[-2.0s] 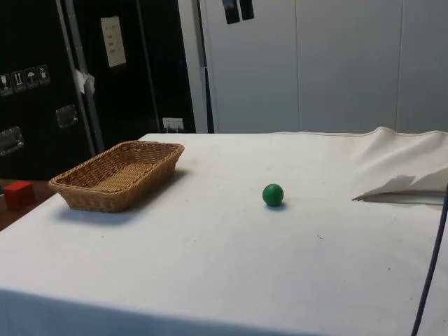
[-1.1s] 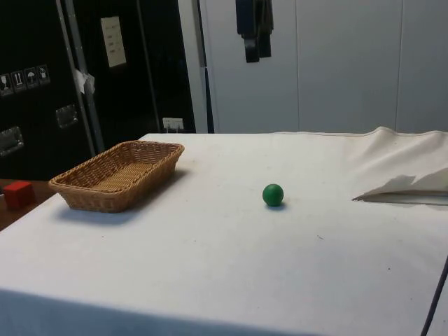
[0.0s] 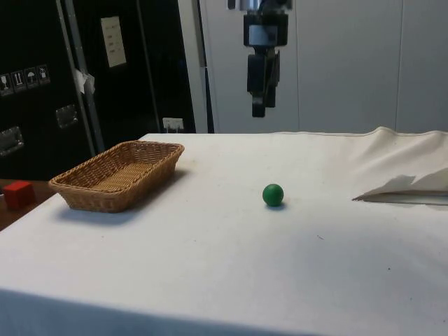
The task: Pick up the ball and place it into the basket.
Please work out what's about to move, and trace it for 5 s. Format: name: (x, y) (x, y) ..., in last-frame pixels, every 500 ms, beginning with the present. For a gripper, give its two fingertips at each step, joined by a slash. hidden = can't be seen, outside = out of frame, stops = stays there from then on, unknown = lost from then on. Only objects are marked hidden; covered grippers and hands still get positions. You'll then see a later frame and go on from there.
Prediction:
green ball: (273, 195) (273, 195) (273, 195) (273, 195) (273, 195) (273, 195) (273, 195) (271, 189) (267, 180) (263, 170) (249, 154)
black robot gripper: (258, 116)/(270, 106) (262, 140)/(272, 127) (266, 163)/(276, 146) (270, 180)/(280, 162) (272, 190)/(282, 172) (271, 196)/(280, 180) (270, 203)/(279, 187) (268, 200)/(276, 185) (263, 192)/(271, 177) (259, 183)/(266, 169) (245, 168)/(253, 154)

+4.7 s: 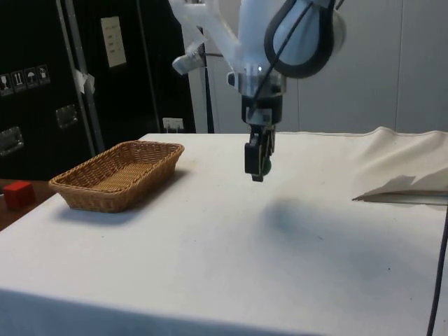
green ball: (261, 166) (241, 145) (218, 131) (193, 124) (171, 122) (152, 124) (132, 125) (127, 138) (129, 152) (132, 164) (135, 174)
black robot gripper: (258, 180)/(265, 166) (237, 159)/(245, 146) (214, 144)/(222, 132) (189, 137)/(197, 124) (167, 135)/(175, 123) (147, 136)/(156, 124) (127, 137)/(137, 125) (123, 150)/(132, 138) (125, 164)/(133, 152) (124, 175)/(136, 160) (120, 182)/(138, 165)

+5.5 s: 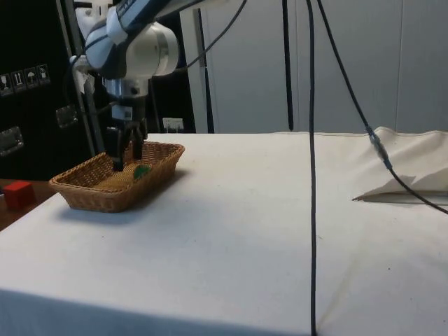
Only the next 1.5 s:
black robot gripper: (118, 170)/(137, 158) (118, 153)/(139, 141) (125, 136)/(146, 125) (137, 123)/(155, 113)

